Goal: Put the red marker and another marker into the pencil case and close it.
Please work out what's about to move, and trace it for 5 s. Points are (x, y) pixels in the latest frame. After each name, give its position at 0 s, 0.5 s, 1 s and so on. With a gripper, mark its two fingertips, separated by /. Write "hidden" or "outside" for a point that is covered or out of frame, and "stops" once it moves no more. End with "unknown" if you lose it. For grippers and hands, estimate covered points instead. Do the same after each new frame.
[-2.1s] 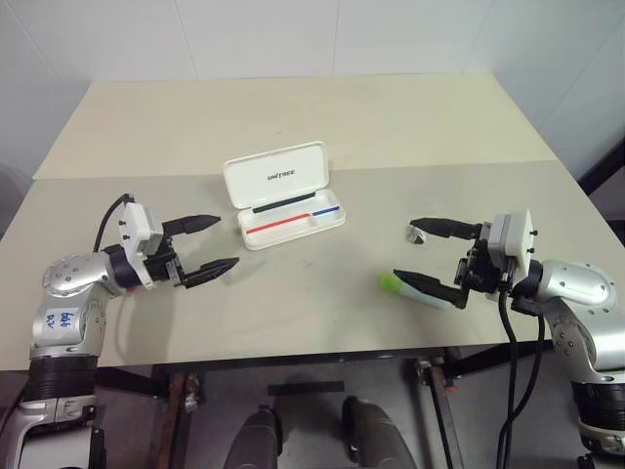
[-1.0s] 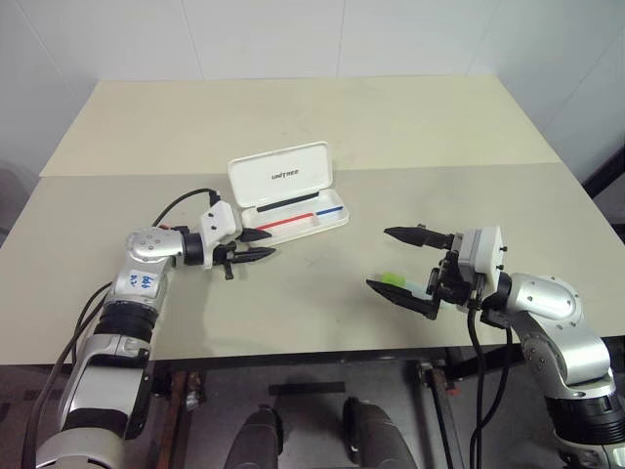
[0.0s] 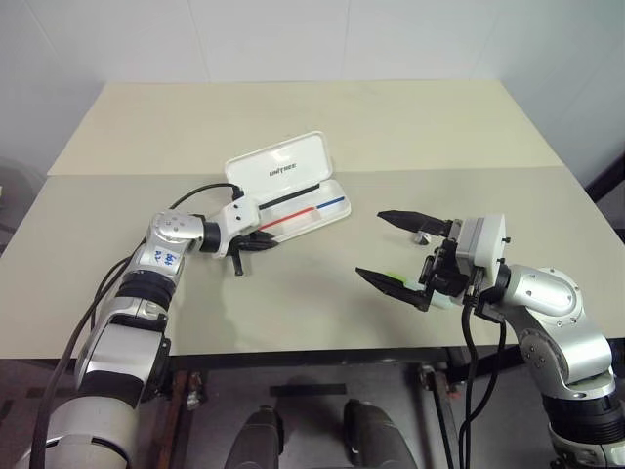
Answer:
white pencil case: (288, 188) (304, 202) (318, 234) (321, 241) stops
red marker: hidden hidden hidden hidden (157, 255) (157, 255) (157, 255) (158, 255) (166, 246) (192, 209) (276, 231)
left gripper: (275, 236)/(279, 243) (280, 250)/(283, 258) (286, 278)/(289, 286) (293, 283)/(294, 296) (299, 275)/(301, 306) (281, 267)/(289, 298) (188, 258)/(215, 276) (134, 258)/(163, 266) (160, 250)/(175, 255) (183, 217)/(197, 223) (266, 231)/(272, 244)
right gripper: (377, 214)/(355, 269) (376, 211)/(353, 265) (364, 215)/(344, 270) (364, 214)/(343, 268) (362, 214)/(341, 267) (355, 218)/(336, 270) (344, 220)/(328, 273) (341, 222)/(326, 275) (344, 219)/(329, 273) (346, 220)/(331, 273) (357, 220)/(339, 272)

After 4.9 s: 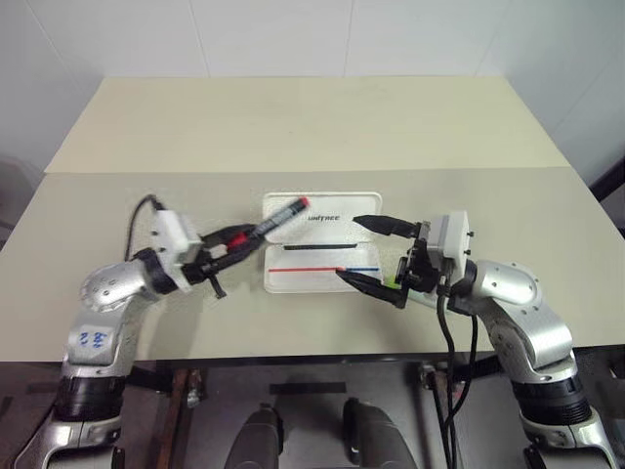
red marker: (268, 224) (311, 259) (316, 254) (318, 260) (315, 257) (315, 257) (314, 257) (311, 256) stops
green-capped highlighter: (418, 293) (418, 293) (421, 292) (421, 292) (421, 292) (421, 292) (412, 288) (391, 278) (369, 269) (323, 275) (295, 279)
left gripper: (257, 226)/(264, 238) (303, 253)/(305, 265) (311, 238)/(313, 260) (318, 234)/(321, 277) (316, 237)/(315, 286) (261, 258)/(259, 306) (243, 261)/(241, 309) (241, 258)/(241, 306) (240, 256)/(242, 304) (240, 259)/(243, 306) (239, 261)/(243, 308)
right gripper: (352, 219)/(335, 272) (381, 223)/(356, 273) (391, 222)/(361, 270) (391, 218)/(361, 266) (418, 246)/(398, 286) (432, 278)/(420, 311) (420, 280)/(413, 304) (397, 270)/(394, 292) (375, 260)/(374, 280) (329, 265)/(329, 285) (298, 265)/(301, 290)

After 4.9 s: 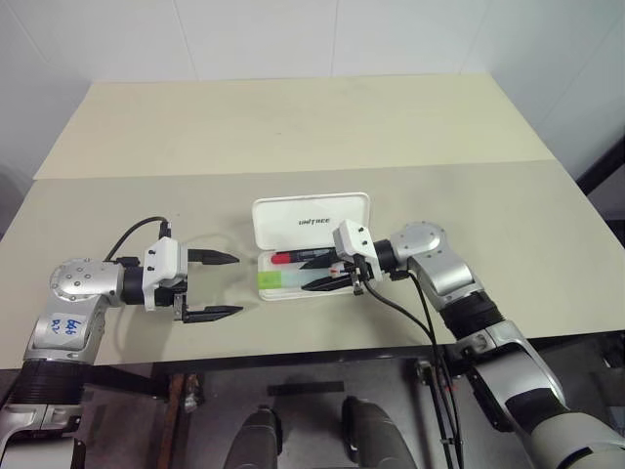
small black and white eraser: hidden hidden hidden (415, 233) (415, 233) (414, 232) (405, 234) (374, 258) (351, 277) (358, 275) (360, 281)
left gripper: (239, 261)/(243, 308) (237, 261)/(242, 308) (248, 256)/(254, 303) (262, 251)/(269, 297) (270, 248)/(278, 294) (270, 246)/(280, 292) stops
right gripper: (299, 268)/(301, 288) (296, 254)/(302, 296) (346, 239)/(337, 273) (409, 223)/(380, 243) (437, 219)/(401, 228) (427, 227)/(397, 235) (411, 235)/(400, 242) (378, 254)/(372, 265) (353, 269)/(351, 283) (361, 267)/(360, 281) (350, 244)/(353, 287)

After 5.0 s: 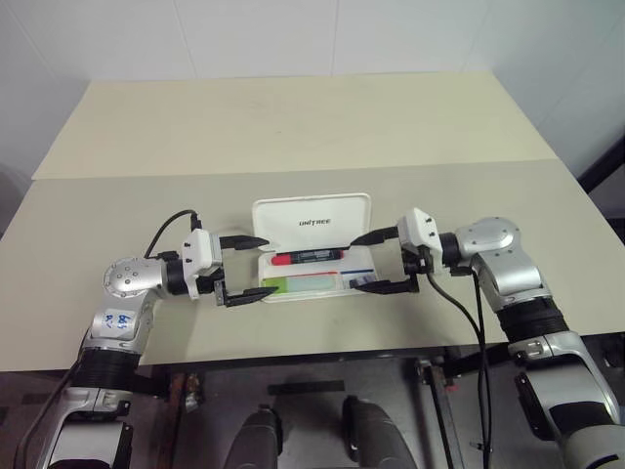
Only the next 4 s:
white pencil case: (315, 247) (315, 247) (317, 247) (321, 246) (324, 260) (327, 270) stops
left gripper: (270, 241)/(278, 287) (255, 248)/(258, 264) (236, 233)/(238, 237) (250, 217)/(252, 221) (272, 225)/(273, 230) (296, 257)/(297, 261) (283, 257)/(287, 267) (261, 249)/(268, 266) (232, 239)/(246, 271)
right gripper: (350, 244)/(353, 287) (394, 231)/(387, 275) (412, 222)/(399, 266) (409, 218)/(395, 262) (407, 217)/(391, 262) (405, 218)/(387, 261) (404, 219)/(385, 261) stops

